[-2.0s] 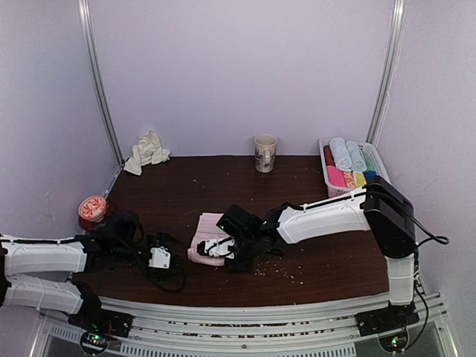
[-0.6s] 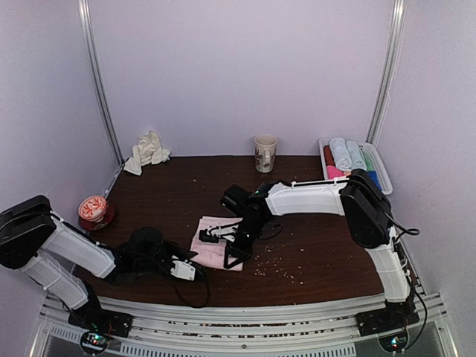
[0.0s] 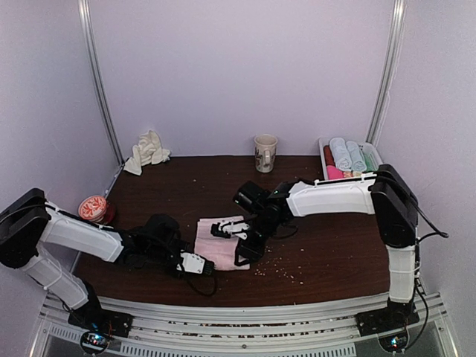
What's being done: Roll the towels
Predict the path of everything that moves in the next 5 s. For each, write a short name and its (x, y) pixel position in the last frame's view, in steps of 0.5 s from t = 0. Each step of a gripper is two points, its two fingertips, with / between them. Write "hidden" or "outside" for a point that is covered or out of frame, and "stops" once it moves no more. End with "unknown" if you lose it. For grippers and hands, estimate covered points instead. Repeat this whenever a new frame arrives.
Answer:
pink towel: (222, 243) (225, 240) (225, 239) (226, 238) (226, 238) (224, 238) (219, 239) (214, 239) (212, 241) (211, 245) (212, 247)
robot's left gripper: (201, 263)/(201, 264) (205, 259)/(205, 260) (205, 258)/(205, 259) (206, 258)/(205, 259) (205, 258)/(205, 259) (203, 254)/(199, 267) (191, 235)/(189, 258) (181, 236)/(182, 258) (185, 242)/(184, 262) (190, 245)/(189, 262) (191, 253)/(190, 260)
robot's right gripper: (237, 264)/(240, 252) (252, 255)/(257, 237) (244, 263)/(247, 241) (234, 265)/(235, 246) (234, 258)/(234, 252) (232, 258)/(232, 254) (227, 258)/(227, 255) (220, 257)/(221, 254) (217, 257)/(218, 254) (215, 261)/(216, 258) (216, 263)/(217, 260)

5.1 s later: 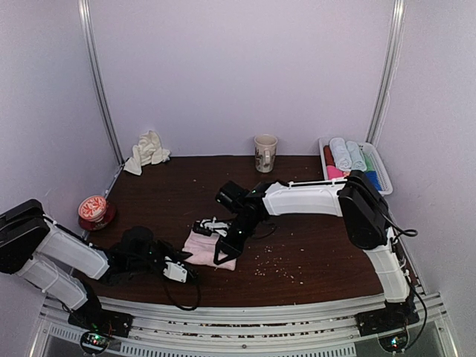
pink towel: (213, 247) (216, 245) (222, 240) (222, 239) (223, 238) (223, 238) (222, 238) (219, 240) (213, 243) (209, 245) (209, 246)
robot's left gripper: (191, 255)/(190, 258) (195, 259)/(195, 261) (203, 256)/(202, 258) (205, 255)/(204, 257) (205, 254)/(204, 256) (205, 254)/(204, 256) (205, 253)/(203, 258) (194, 235)/(189, 258) (181, 236)/(179, 262) (181, 249)/(179, 271) (186, 250)/(185, 270)
robot's right gripper: (216, 263)/(218, 260) (224, 262)/(227, 254) (244, 260)/(248, 240) (240, 273)/(240, 247) (229, 266)/(228, 245) (230, 261)/(229, 249) (229, 255)/(228, 252) (227, 256)/(227, 253) (220, 259)/(220, 255) (213, 258)/(213, 255) (213, 256)/(214, 254)

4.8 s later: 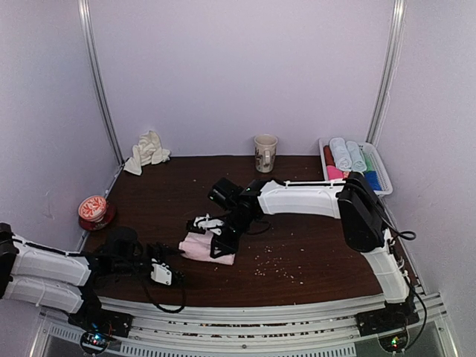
pink towel: (208, 246) (209, 246) (211, 248) (213, 249) (217, 246) (220, 241) (220, 239) (220, 238) (220, 237) (219, 237) (216, 238)
robot's left gripper: (184, 252)/(182, 273) (189, 243)/(189, 264) (192, 249)/(191, 261) (195, 254)/(195, 256) (201, 254)/(201, 255) (204, 248)/(204, 250) (206, 247)/(205, 248) (206, 246)/(205, 247) (205, 246)/(205, 247) (203, 236)/(199, 249) (186, 225)/(186, 249)
robot's right gripper: (213, 257)/(213, 254) (213, 257)/(214, 255) (214, 260)/(215, 258) (216, 263)/(218, 257) (234, 251)/(237, 235) (243, 266)/(246, 244) (229, 264)/(232, 241) (227, 260)/(228, 240) (225, 250)/(226, 244) stops

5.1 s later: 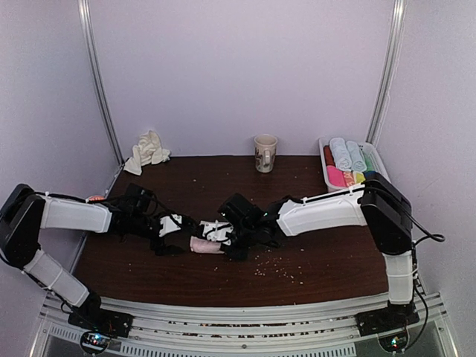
pink towel: (215, 239) (210, 243) (206, 247) (208, 249) (213, 247) (215, 247) (215, 247) (215, 248) (216, 246) (219, 241) (224, 216)
robot's left gripper: (185, 226)/(184, 250) (186, 230)/(185, 257) (192, 238)/(190, 261) (191, 249)/(190, 254) (196, 249)/(195, 252) (199, 246)/(198, 249) (199, 246)/(198, 249) (199, 247)/(198, 249) (200, 245)/(199, 248) (195, 213)/(191, 241) (181, 210)/(182, 238)
robot's right gripper: (222, 250)/(223, 246) (212, 251)/(213, 248) (208, 255)/(210, 253) (208, 258)/(210, 255) (210, 256)/(216, 246) (212, 232)/(222, 220) (212, 244)/(221, 234) (214, 250)/(219, 244) (215, 247)/(216, 246) (218, 244)/(219, 243) (227, 205)/(230, 204)

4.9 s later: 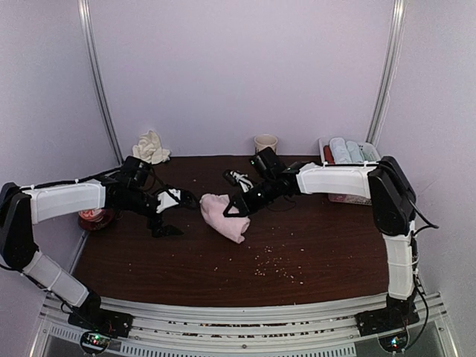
pink towel: (225, 217) (224, 214) (269, 175) (247, 216) (225, 231) (210, 240) (204, 244) (202, 246) (203, 246) (205, 246) (207, 244)
robot's left gripper: (183, 204)/(183, 233) (181, 209)/(182, 238) (177, 208)/(181, 236) (172, 204)/(178, 230) (171, 207)/(177, 233) (179, 224)/(184, 251) (184, 217)/(190, 245) (186, 212)/(193, 242) (194, 204)/(197, 236) (198, 210)/(202, 237) (201, 209)/(205, 234)
robot's right gripper: (226, 214)/(228, 213) (227, 207)/(229, 206) (269, 177)/(272, 177) (251, 205)/(254, 203) (220, 228)/(222, 226) (208, 240)/(211, 239) (202, 244)/(204, 243) (201, 245)/(203, 244) (203, 244)/(205, 244) (204, 244)/(205, 244) (206, 240)/(213, 238)

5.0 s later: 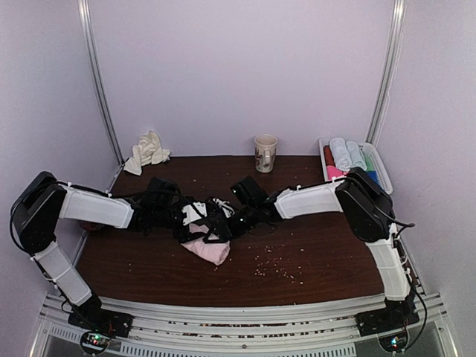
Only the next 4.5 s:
pink towel: (207, 244) (206, 245) (206, 247) (205, 246) (206, 241) (229, 206) (310, 154) (331, 161) (347, 171) (346, 173)
robot's left gripper: (201, 209)/(205, 234) (200, 210)/(203, 235) (200, 211)/(203, 237) (200, 211)/(204, 237) (186, 172)/(196, 202) (171, 177)/(182, 206) (168, 189)/(178, 218) (169, 195)/(177, 225) (170, 199)/(177, 229) (170, 199)/(178, 230)
robot's right gripper: (205, 241)/(212, 239) (210, 241)/(220, 238) (206, 248)/(215, 244) (208, 249)/(210, 248) (210, 245)/(212, 245) (234, 210)/(236, 209) (310, 159)/(312, 160) (349, 166)/(351, 166) (348, 178)/(350, 178) (347, 182)/(349, 183)

